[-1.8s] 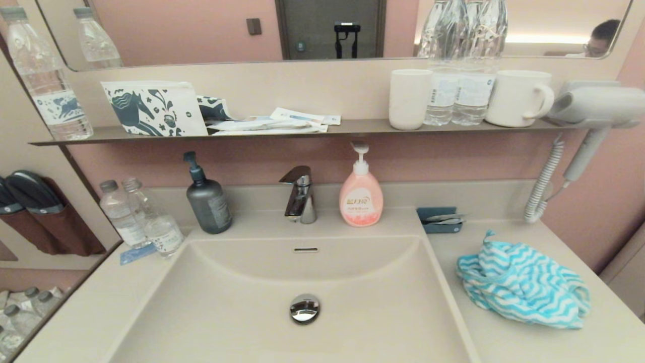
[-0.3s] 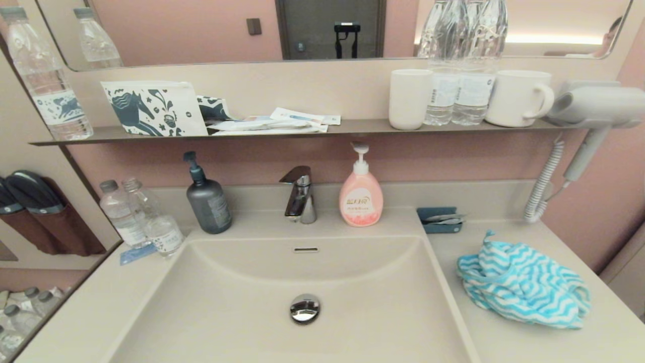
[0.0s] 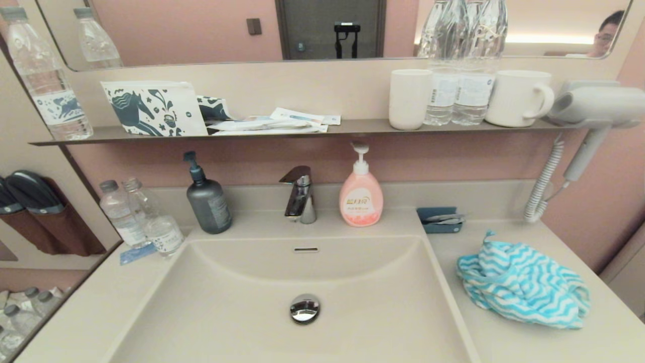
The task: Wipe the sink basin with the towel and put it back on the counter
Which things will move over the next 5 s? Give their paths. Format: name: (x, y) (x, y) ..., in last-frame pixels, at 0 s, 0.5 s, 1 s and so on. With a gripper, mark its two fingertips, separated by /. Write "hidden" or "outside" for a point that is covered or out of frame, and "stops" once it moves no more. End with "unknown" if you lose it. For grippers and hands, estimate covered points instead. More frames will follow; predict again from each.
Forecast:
robot's left gripper: outside outside (88, 261)/(89, 261) (209, 219)/(210, 220) (269, 211)/(270, 211) (288, 199)/(289, 200) (293, 193)/(294, 193) (290, 186)/(291, 186) (286, 179)/(286, 179) (285, 176)/(286, 177) (279, 172)/(280, 173)

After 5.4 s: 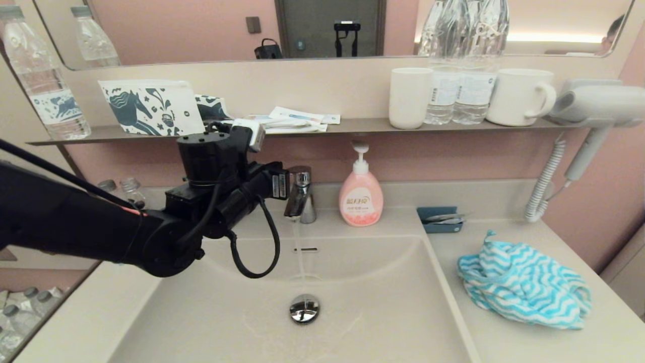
robot's left gripper: (281, 164)/(281, 164) (284, 153)/(285, 153) (291, 164)/(292, 164) (292, 183)/(293, 183) (274, 193)/(275, 194) (201, 191)/(203, 191) (33, 242)/(35, 242) outside outside outside outside

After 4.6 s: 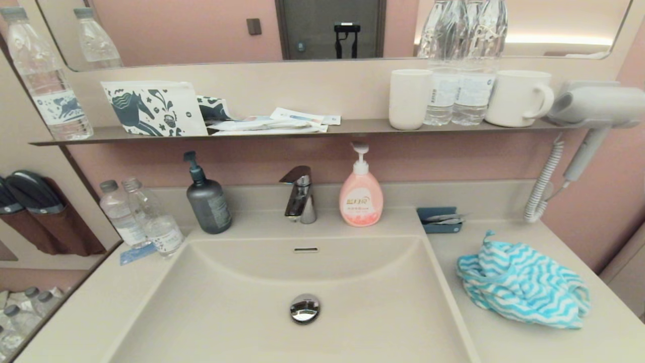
robot's right gripper: outside outside outside outside outside outside (612, 263)/(613, 263) (611, 270)/(616, 266) (584, 280)/(604, 253) (537, 286)/(561, 255) (519, 286)/(546, 258)

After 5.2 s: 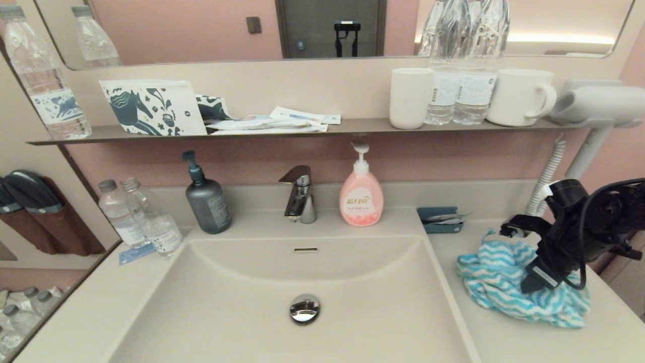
blue and white zigzag towel: (522, 282) (522, 283) (522, 283) (536, 312) (549, 341) (560, 315) (570, 288) (550, 282) (545, 258) (488, 234) (388, 238)
robot's right gripper: (512, 282)/(540, 256) (509, 294)/(528, 275) (518, 301)/(525, 294) (530, 337)/(535, 331) outside (586, 343)/(592, 338) (560, 291)/(566, 288) (543, 283)/(548, 280) (551, 247)/(556, 242) (500, 207)/(506, 202) (392, 205)/(399, 200)

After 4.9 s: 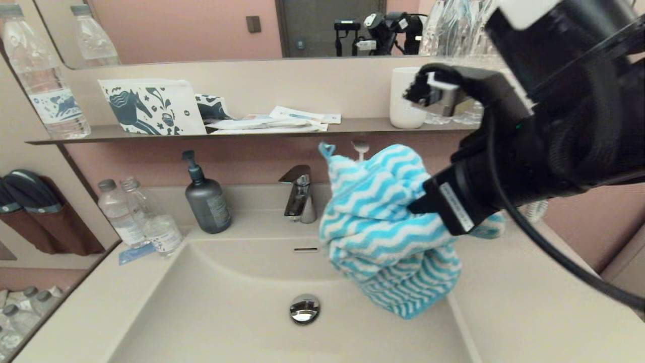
blue and white zigzag towel: (394, 228) (355, 298) (355, 324) (352, 331) (349, 338) (327, 344) (300, 348) (263, 335) (256, 318) (268, 299) (286, 295)
robot's right gripper: (405, 198)/(412, 193) (353, 265)/(359, 260) (353, 305)/(358, 298) (361, 330)/(364, 322) (355, 348)/(358, 340) (331, 353)/(334, 346) (299, 357)/(303, 350) (262, 344)/(267, 338) (267, 314)/(271, 309) (290, 292)/(294, 287) (317, 285)/(321, 281)

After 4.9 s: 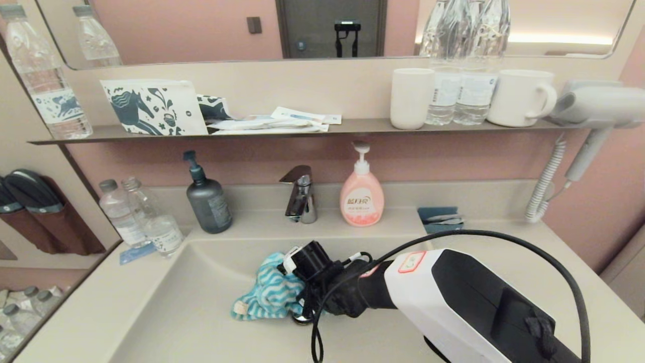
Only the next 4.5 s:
blue and white zigzag towel: (282, 292) (312, 310) (327, 328) (299, 344) (255, 326) (268, 306) (292, 302) (316, 317) (281, 338) (250, 329)
robot's right gripper: (314, 284)/(317, 280) (336, 297)/(339, 293) (350, 323)/(353, 317) (304, 343)/(308, 337) (262, 317)/(267, 313) (292, 283)/(296, 280) (330, 280)/(333, 277) (341, 314)/(345, 309) (300, 348)/(303, 342) (263, 319)/(267, 315)

